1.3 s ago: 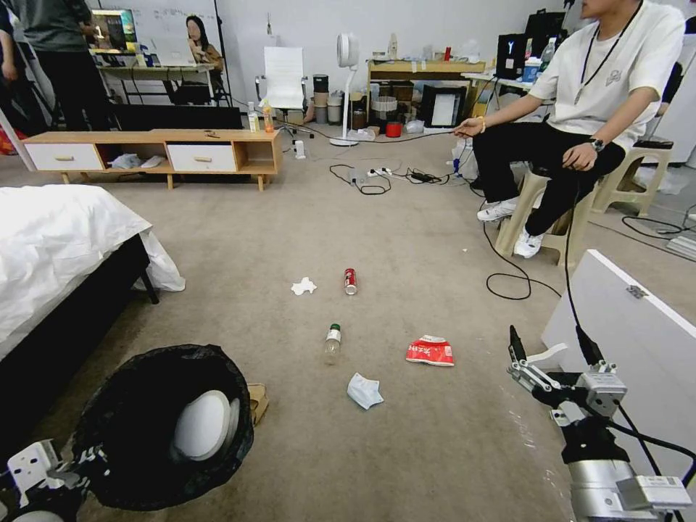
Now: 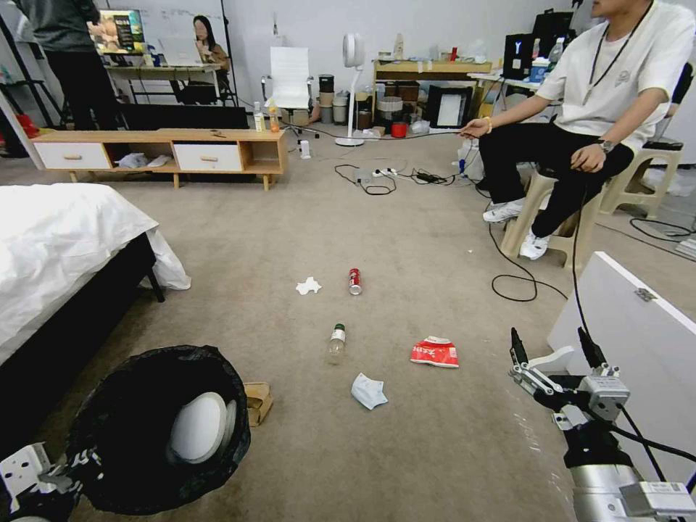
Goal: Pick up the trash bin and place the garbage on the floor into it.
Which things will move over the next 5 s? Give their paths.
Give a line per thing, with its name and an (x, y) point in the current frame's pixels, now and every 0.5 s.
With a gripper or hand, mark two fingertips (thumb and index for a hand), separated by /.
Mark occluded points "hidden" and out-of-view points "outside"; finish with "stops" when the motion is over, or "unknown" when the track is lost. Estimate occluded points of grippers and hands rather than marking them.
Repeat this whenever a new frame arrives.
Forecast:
black-lined trash bin: (159, 430) (160, 431) (160, 433) (161, 434) (160, 436) (161, 437) (166, 437) (171, 438) stops
light blue face mask: (369, 391) (388, 395) (408, 398) (427, 401) (445, 407) (460, 413) (466, 415) (468, 421) (475, 443) (482, 465) (484, 470)
brown paper bag: (249, 402) (268, 398) (287, 394) (306, 390) (323, 388) (337, 387) (343, 387) (343, 392) (343, 412) (343, 431) (343, 435)
human hand on the left: (463, 129)/(459, 134) (499, 133)/(494, 137) (534, 136)/(530, 141) (569, 139)/(565, 144) (605, 142)/(600, 147) (636, 145)/(631, 151) (648, 148)/(643, 154) (652, 150)/(646, 155) (664, 154)/(658, 159) (676, 158)/(671, 163) (679, 159)/(673, 164)
robot's left gripper: (95, 443)/(96, 443) (91, 447)/(92, 446) (96, 446)/(98, 445) (97, 447)/(99, 446) (98, 448)/(100, 447) (95, 450)/(96, 449) (100, 449)/(102, 448) (104, 449)/(106, 448) (105, 449)/(107, 448) (106, 449)/(108, 449) (113, 450)/(114, 449)

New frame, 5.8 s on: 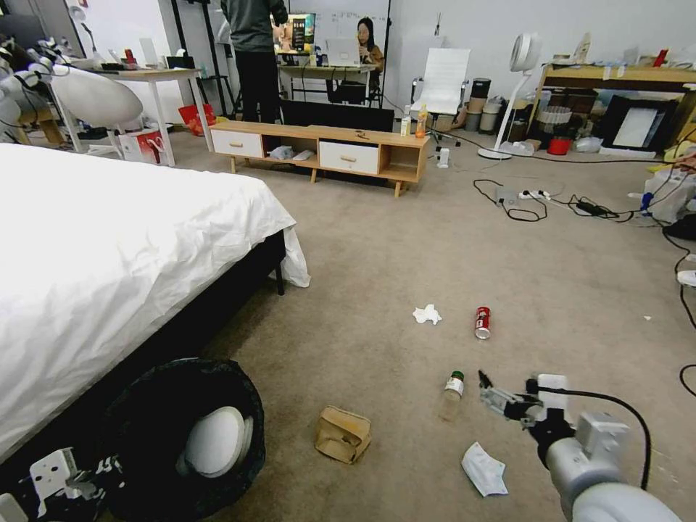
black-lined trash bin: (182, 440) (180, 442) (178, 444) (178, 446) (176, 448) (176, 449) (176, 450) (176, 452) (178, 453) (186, 454) (195, 449)
light blue face mask: (484, 470) (484, 470) (484, 470) (484, 470) (484, 470) (484, 470) (484, 470) (484, 470) (484, 469) (483, 467) (451, 416)
robot's left gripper: (116, 451)/(118, 450) (113, 452)/(115, 451) (112, 454)/(113, 453) (112, 456)/(113, 455) (111, 459)/(113, 458) (112, 461)/(113, 460) (111, 463)/(112, 462) (110, 464)/(112, 463) (112, 465)/(113, 464) (118, 466)/(119, 465) (130, 456)/(131, 455)
robot's right gripper: (533, 381)/(479, 377) (529, 418)/(480, 419) (519, 449)/(473, 449) (508, 468)/(464, 468) (506, 476)/(464, 474) (512, 473)/(470, 470) (505, 472)/(465, 469) (495, 475)/(468, 473) (483, 476)/(477, 476) (479, 477)/(479, 477) (491, 424)/(491, 424)

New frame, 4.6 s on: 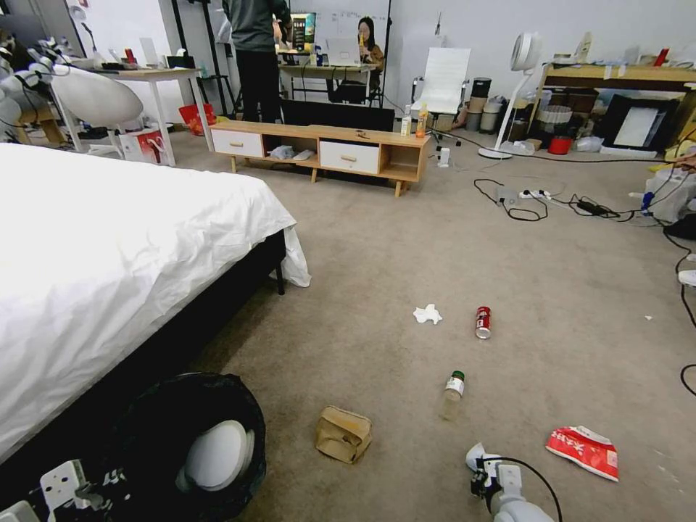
black-lined trash bin: (188, 454) (196, 448) (204, 443) (214, 441) (220, 441) (218, 440) (219, 440) (219, 438) (221, 439) (223, 439) (213, 443)
light blue face mask: (483, 467) (443, 403) (404, 340) (330, 331) (264, 366) (248, 407) (246, 415) (240, 417) (229, 433) (219, 448) (206, 456)
robot's left gripper: (120, 465)/(121, 464) (131, 454)/(133, 453) (137, 447)/(139, 446) (150, 447)/(151, 446) (156, 446)/(158, 445) (153, 444)/(154, 443) (154, 442)/(156, 442) (155, 441)/(156, 440) (157, 441)/(158, 441) stops
robot's right gripper: (480, 474)/(480, 474) (488, 407)/(487, 407) (423, 339)/(423, 339) (330, 334)/(330, 334) (263, 377)/(262, 377) (251, 422)/(251, 422) (251, 430)/(251, 430) (242, 423)/(242, 423) (249, 403)/(229, 415) (275, 391)/(232, 416) (298, 359)/(251, 382)

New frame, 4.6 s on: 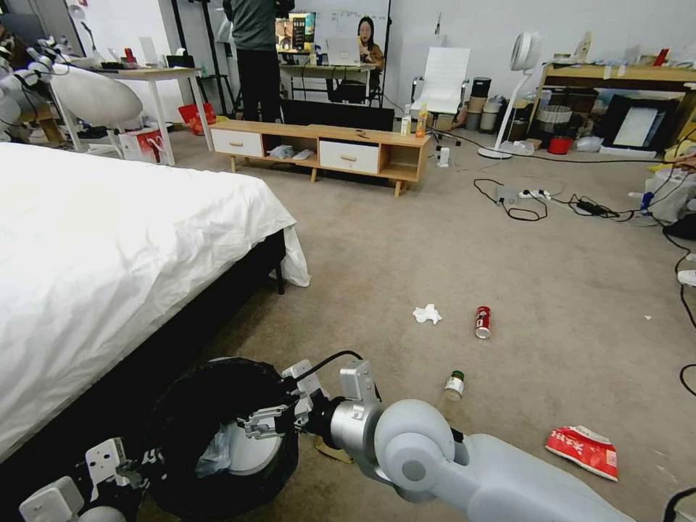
black-lined trash bin: (223, 439) (210, 444) (198, 448) (186, 451) (192, 448) (198, 445) (199, 446) (196, 447) (194, 448) stops
light blue face mask: (216, 451) (203, 457) (190, 463) (177, 469) (183, 464) (189, 459) (190, 461) (188, 462) (186, 463) stops
robot's left gripper: (159, 443)/(161, 442) (157, 446)/(158, 446) (135, 452)/(136, 451) (117, 461)/(118, 460) (117, 457)/(119, 457) (131, 451)/(132, 451) (132, 453)/(134, 453) (129, 455)/(131, 455) (124, 456)/(126, 455) stops
robot's right gripper: (279, 389)/(233, 415) (312, 342)/(267, 363) (381, 294)/(336, 308) (430, 284)/(382, 297) (388, 361)/(347, 382) (397, 404)/(360, 426) (394, 423)/(361, 446) (388, 416)/(356, 438) (363, 419)/(332, 442) (351, 421)/(321, 445) (354, 423)/(325, 447)

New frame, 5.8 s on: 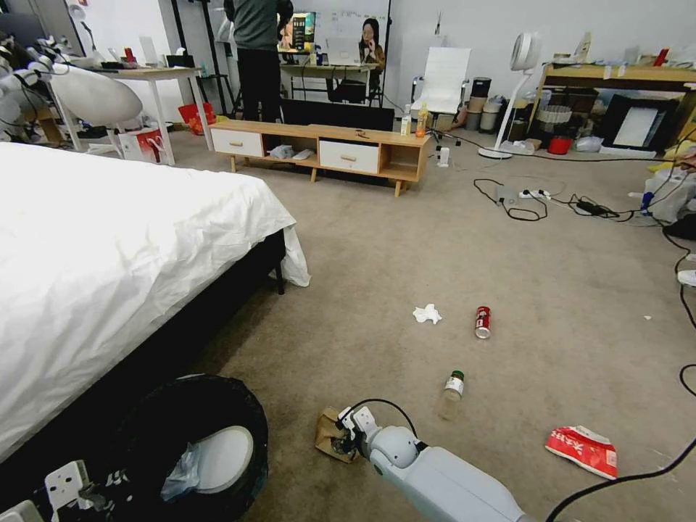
black-lined trash bin: (191, 455) (194, 458) (196, 459) (204, 452) (212, 447) (216, 446) (220, 445) (224, 444) (231, 447) stops
light blue face mask: (183, 472) (184, 474) (186, 476) (194, 468) (202, 461) (206, 459) (211, 458) (214, 457) (214, 457) (211, 459) hidden
brown paper bag: (340, 436) (339, 438) (337, 429) (349, 382) (337, 344) (300, 370) (263, 397) (236, 419) (249, 420) (244, 424) (232, 445)
robot's left gripper: (123, 466)/(124, 465) (125, 469)/(127, 468) (127, 470)/(128, 470) (136, 461)/(138, 460) (147, 451)/(148, 450) (155, 448)/(157, 448) (157, 447)/(159, 446) (159, 448)/(160, 447) (164, 450)/(165, 449) stops
robot's right gripper: (354, 424)/(332, 442) (348, 433)/(343, 438) (341, 432)/(341, 432) (367, 388)/(367, 388) (350, 329)/(350, 329) (273, 343)/(273, 343) (248, 397)/(247, 398) (255, 420)/(255, 420) (268, 420)/(268, 420) (264, 420)/(264, 420) (270, 404)/(246, 422)

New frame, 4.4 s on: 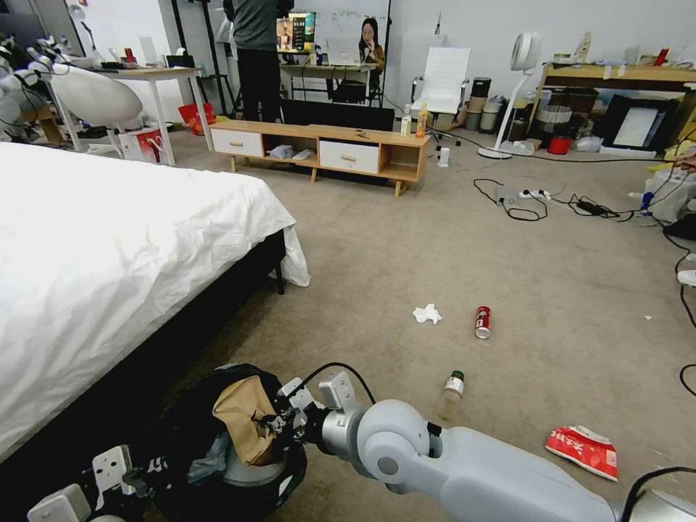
black-lined trash bin: (231, 447) (232, 447) (233, 448) (231, 450) (229, 452) (232, 453) (240, 450) (245, 445) (246, 445) (245, 447) (239, 446)
brown paper bag: (247, 420) (234, 441) (222, 462) (219, 465) (217, 468) (220, 469) (230, 467) (236, 461) (238, 460) (237, 463) (231, 462)
human hand on the left: (681, 159)/(675, 164) (681, 159)/(675, 164) (681, 159)/(675, 164) (681, 159)/(675, 164) (681, 159)/(675, 164) (681, 159)/(675, 164) (680, 159)/(675, 164) (679, 159)/(673, 164) (674, 158)/(669, 163) (607, 146)/(601, 151) (557, 141)/(552, 146)
robot's left gripper: (164, 451)/(166, 450) (166, 451)/(167, 450) (166, 452)/(167, 451) (163, 454)/(164, 453) (158, 457)/(160, 456) (162, 458)/(164, 458) (175, 455)/(176, 454) (181, 447)/(183, 447) stops
robot's right gripper: (265, 420)/(265, 420) (268, 406)/(248, 421) (283, 396)/(240, 428) (303, 353)/(257, 382) (400, 230)/(350, 241) (566, 183)/(503, 187) (610, 262)/(536, 263) (632, 309)/(552, 304) (636, 314)/(555, 309) (627, 316)/(549, 312) (621, 318)/(544, 314)

